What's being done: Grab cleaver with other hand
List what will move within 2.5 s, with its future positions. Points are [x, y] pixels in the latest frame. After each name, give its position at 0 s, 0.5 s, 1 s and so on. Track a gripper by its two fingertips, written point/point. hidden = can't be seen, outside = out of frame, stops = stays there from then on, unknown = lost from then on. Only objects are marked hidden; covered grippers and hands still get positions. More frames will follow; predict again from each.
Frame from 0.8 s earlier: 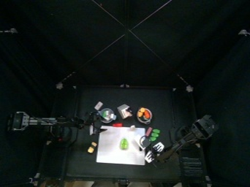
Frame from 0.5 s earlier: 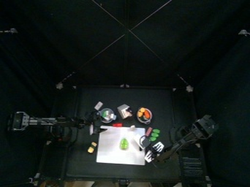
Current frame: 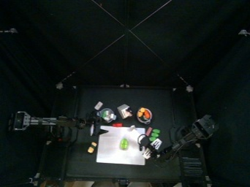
white toy cleaver: [137, 137] [131, 135] [128, 133] [128, 132] stops
robot's left gripper: [108, 122]/[108, 131] [110, 124]/[109, 132] [116, 125]/[116, 132] [120, 125]/[119, 132] stops
robot's right gripper: [145, 145]/[147, 142] [139, 141]/[141, 138] [134, 136]/[136, 133] [134, 135]/[136, 133] [134, 135]/[135, 133] [130, 141]/[134, 133]

